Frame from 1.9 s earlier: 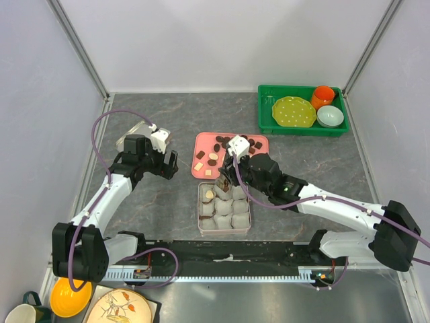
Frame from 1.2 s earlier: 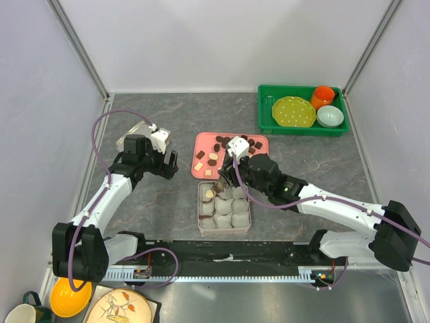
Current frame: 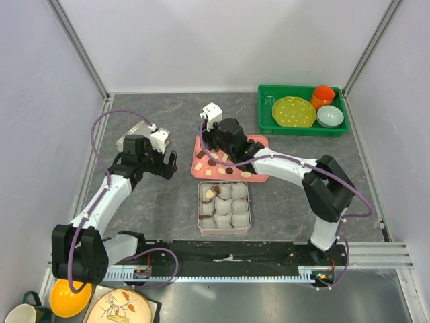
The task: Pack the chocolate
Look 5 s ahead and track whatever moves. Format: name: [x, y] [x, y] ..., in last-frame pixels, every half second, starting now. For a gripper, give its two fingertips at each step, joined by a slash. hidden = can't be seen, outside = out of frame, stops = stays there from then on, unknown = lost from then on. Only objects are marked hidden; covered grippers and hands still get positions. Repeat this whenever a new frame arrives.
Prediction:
metal tongs: [204, 136] [200, 137] [200, 135] [202, 136] [224, 127] [235, 148] [242, 165] [239, 167] [228, 153] [213, 143] [207, 142]
brown rectangular chocolate: [200, 155] [200, 155] [202, 154] [205, 153] [220, 146] [232, 168] [240, 186] [240, 193] stops
robot's right gripper: [201, 134]/[207, 130] [196, 138]/[204, 132] [195, 135]/[203, 129] [199, 135]/[204, 131] [220, 128]/[227, 124] [239, 156]/[245, 151] [236, 170]/[243, 164] [234, 170]/[244, 162] [229, 158]/[236, 152] [206, 143]/[214, 138] [203, 142]/[211, 136]

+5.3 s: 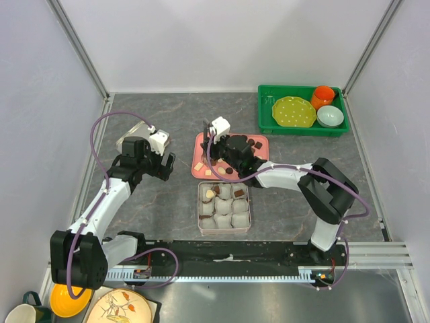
metal tongs: [206, 143] [209, 142] [210, 144] [208, 172] [204, 187] [202, 188] [212, 160] [215, 139] [213, 136] stops
brown round chocolate: [212, 162] [213, 161] [209, 164] [210, 192] [209, 205] [209, 211] stops
robot's right gripper: [202, 144]/[211, 138] [205, 142]/[210, 139] [206, 134]/[211, 131] [203, 175]/[206, 170] [200, 188]/[203, 183] [195, 190]/[202, 181] [203, 173]/[208, 168] [210, 137]/[216, 133] [209, 136]/[217, 130] [208, 136]/[215, 131] [207, 137]/[212, 134]

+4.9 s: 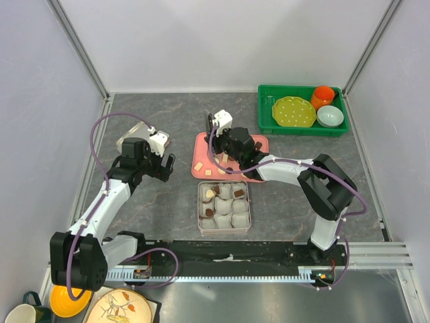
metal tongs: [211, 137] [214, 141] [215, 159] [214, 178] [215, 178] [218, 153] [211, 138] [199, 144] [196, 147] [194, 147] [192, 145]
white oval chocolate: [218, 159] [217, 164] [219, 181] [222, 202] stops
robot's right gripper: [206, 137]/[212, 133] [210, 134]/[215, 130] [211, 173]/[215, 168] [209, 181]/[214, 176] [209, 182]/[216, 173] [215, 144]/[221, 140] [204, 136]/[211, 132] [193, 145]/[202, 138] [193, 150]/[203, 143] [190, 147]/[199, 139] [186, 146]/[195, 137]

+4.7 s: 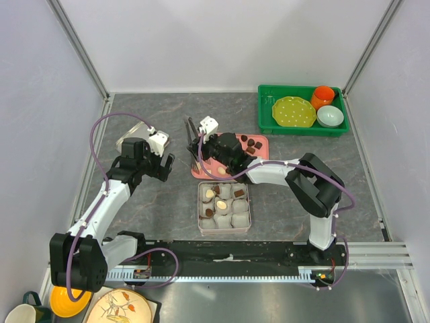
metal tongs: [193, 146] [191, 145] [193, 148] [196, 148] [197, 148] [198, 150] [199, 152] [198, 152] [200, 148] [217, 149] [240, 168]
robot's left gripper: [151, 158]/[170, 169] [140, 153]/[161, 160] [156, 120]/[176, 126] [176, 128]/[195, 137] [185, 131]/[202, 142] [175, 129]/[194, 138] [151, 121]/[172, 128] [143, 129]/[165, 135] [144, 135]/[164, 140] [145, 149]/[165, 156] [147, 154]/[166, 162]
robot's right gripper: [188, 147]/[197, 138] [187, 147]/[196, 138] [190, 151]/[198, 142] [191, 151]/[200, 141] [192, 150]/[200, 140] [193, 150]/[200, 141] [192, 149]/[199, 140] [190, 148]/[197, 139] [191, 146]/[197, 140] [205, 137]/[211, 130] [229, 166]/[234, 159]

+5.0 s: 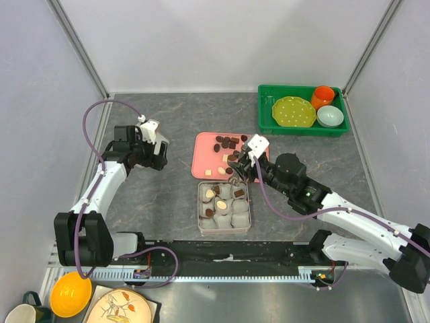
metal tongs: [241, 167] [240, 182] [238, 182] [230, 156] [217, 138] [213, 135] [215, 136] [217, 136] [217, 152] [216, 174] [213, 192]
dark oval chocolate: [216, 147] [216, 147] [216, 147] [216, 147] [216, 147] [216, 147] [217, 147] [218, 147] [217, 164] [215, 187] [212, 212]
robot's right gripper: [229, 162]/[234, 156] [230, 180]/[236, 172] [229, 182]/[235, 173] [221, 150]/[230, 143] [207, 127]/[216, 121] [208, 126]/[217, 121] [209, 129]/[218, 124] [211, 128]/[217, 125] [212, 129]/[216, 127] [208, 157]/[212, 153] [202, 195]/[204, 190]

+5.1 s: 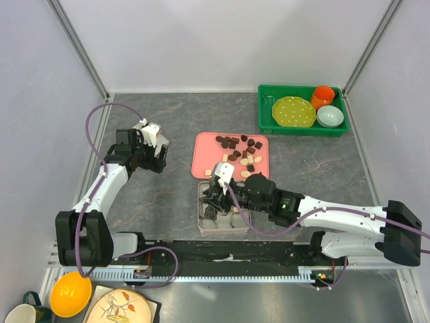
metal tongs: [213, 194] [210, 203] [208, 204] [215, 172] [222, 140] [222, 140] [222, 141] [225, 141] [222, 141] [218, 163] [217, 188]
dark oval chocolate: [212, 215] [209, 222] [206, 226] stops
white rectangular chocolate: [225, 158] [225, 158] [225, 158] [225, 158] [225, 158] [225, 158] [225, 158] [227, 158] [225, 159] [217, 183] [220, 210]
robot's right gripper: [201, 198]/[203, 193] [196, 205]/[199, 199] [196, 205]/[200, 195] [206, 160]/[209, 156] [217, 132]/[221, 129] [214, 133]/[222, 128] [216, 135]/[223, 130] [218, 136]/[223, 133] [215, 135]/[219, 133] [206, 159]/[209, 154] [206, 192]/[209, 188]

